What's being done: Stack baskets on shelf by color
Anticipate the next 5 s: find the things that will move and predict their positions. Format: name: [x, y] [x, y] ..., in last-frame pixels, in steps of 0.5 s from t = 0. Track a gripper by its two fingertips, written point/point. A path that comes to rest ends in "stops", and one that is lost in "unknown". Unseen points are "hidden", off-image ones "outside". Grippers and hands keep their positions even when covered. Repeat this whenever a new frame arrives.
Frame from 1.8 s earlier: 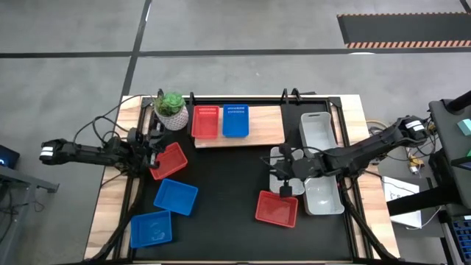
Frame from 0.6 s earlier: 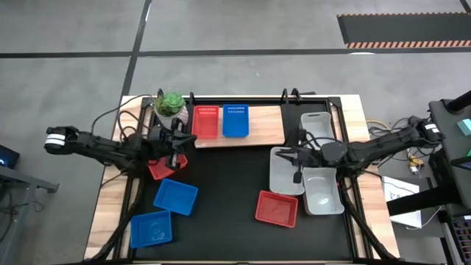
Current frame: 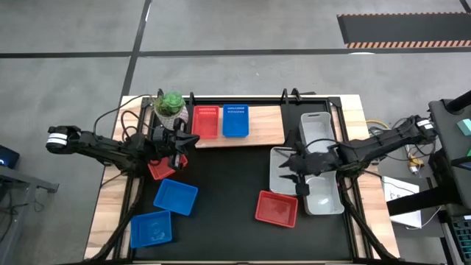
white plastic basket: [286, 171] [286, 171] [286, 171] [284, 170] [280, 170] [279, 171] [280, 171] [276, 169] [266, 163] [261, 129] [267, 110]
left gripper: [199, 136]/[199, 138] [200, 136]/[200, 138] [201, 136]/[201, 139] [202, 137]/[202, 139] [202, 137]/[202, 139] [202, 137]/[202, 139] [201, 136]/[201, 138] [199, 131]/[199, 133] [193, 126]/[194, 128] [188, 123]/[189, 126] [187, 123]/[188, 125]
right gripper: [279, 166]/[280, 177] [285, 177]/[288, 188] [282, 185]/[285, 196] [280, 188]/[282, 198] [280, 189]/[281, 196] [280, 191]/[280, 194] [280, 191]/[280, 194] [277, 190]/[278, 193] [269, 185]/[270, 188] [264, 152]/[265, 155] [267, 130]/[268, 133]

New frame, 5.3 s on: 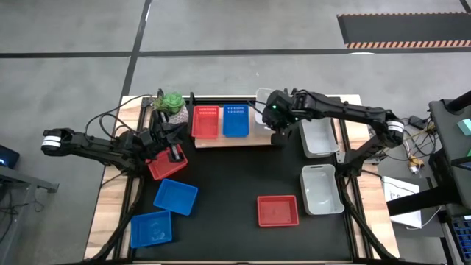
left gripper: [187, 122]/[188, 124] [187, 122]/[188, 124] [187, 122]/[188, 124] [186, 121]/[187, 124] [187, 121]/[188, 124] [192, 124]/[193, 126] [199, 135]/[200, 138] [208, 152]/[207, 155] [216, 169]/[215, 173] [202, 177]/[196, 181] [177, 160]/[171, 166]
right gripper: [269, 132]/[270, 135] [266, 134]/[267, 137] [265, 134]/[266, 137] [266, 131]/[267, 139] [269, 127]/[270, 137] [271, 133]/[273, 142] [278, 138]/[279, 146] [287, 144]/[288, 150] [296, 149]/[297, 153] stops

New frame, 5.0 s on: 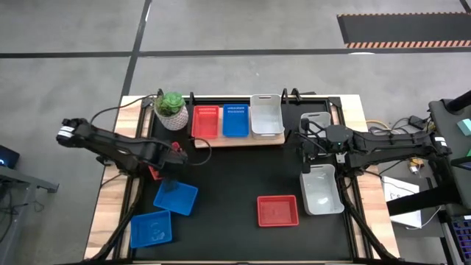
red plastic basket: [166, 160] [172, 160] [180, 162] [196, 168] [202, 174] [201, 176] [201, 175] [212, 167] [224, 145] [214, 114] [207, 114]
left gripper: [177, 160]/[171, 166] [184, 161]/[180, 166] [193, 163]/[191, 166] [207, 170]/[205, 173] [218, 172]/[213, 177] [221, 175]/[213, 180] [219, 179]/[214, 181] [220, 178]/[218, 177] [220, 161]/[220, 159] [210, 130]/[210, 128] [205, 131]/[205, 129]

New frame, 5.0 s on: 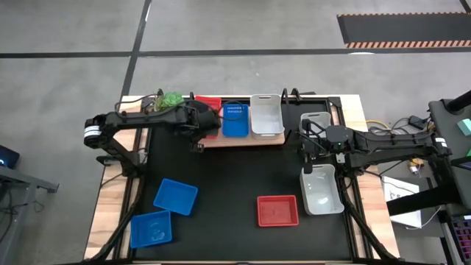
red plastic basket: [207, 114] [209, 116] [209, 118] [208, 121] stops
left gripper: [205, 131]/[205, 129] [207, 132]/[207, 130] [208, 135]/[208, 132] [208, 137]/[208, 135] [210, 137]/[210, 135] [211, 138]/[211, 135] [212, 138]/[212, 136] [213, 139]/[213, 137] [213, 141]/[213, 138] [211, 140]/[211, 137] [211, 140]/[211, 134]

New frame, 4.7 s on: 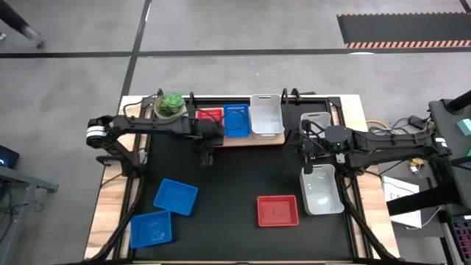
left gripper: [210, 140]/[210, 136] [211, 141]/[211, 132] [227, 158]/[227, 149] [232, 158]/[232, 152] [234, 152]/[234, 149] [231, 146]/[231, 143] [218, 139]/[218, 136] [202, 134]/[202, 130] [194, 140]/[194, 137] [183, 138]/[182, 135] [172, 133]/[171, 131]
right gripper: [297, 149]/[298, 153] [297, 149]/[298, 153] [288, 151]/[288, 154] [278, 164]/[279, 168] [277, 178]/[279, 183] [266, 188]/[269, 195] [237, 189]/[241, 195] [200, 185]/[208, 190] [191, 187]/[200, 192] [191, 190]/[199, 194] [193, 192]/[197, 194]

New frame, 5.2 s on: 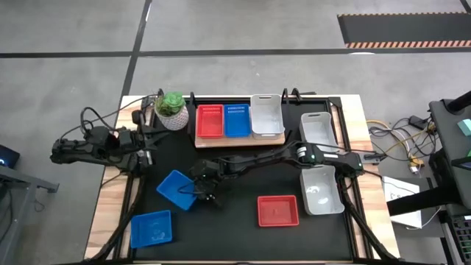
blue plastic basket: [180, 190] [191, 186] [206, 166] [219, 126] [233, 113] [235, 114] [236, 116] stops
right gripper: [194, 193]/[197, 194] [201, 183]/[203, 184] [217, 161]/[219, 162] [231, 125]/[233, 125] [244, 117]/[247, 117] [246, 119]/[248, 119] [247, 120]/[249, 120] [248, 121]/[250, 121] [248, 121]/[250, 121] [247, 124]/[249, 124] [246, 125]/[251, 125]

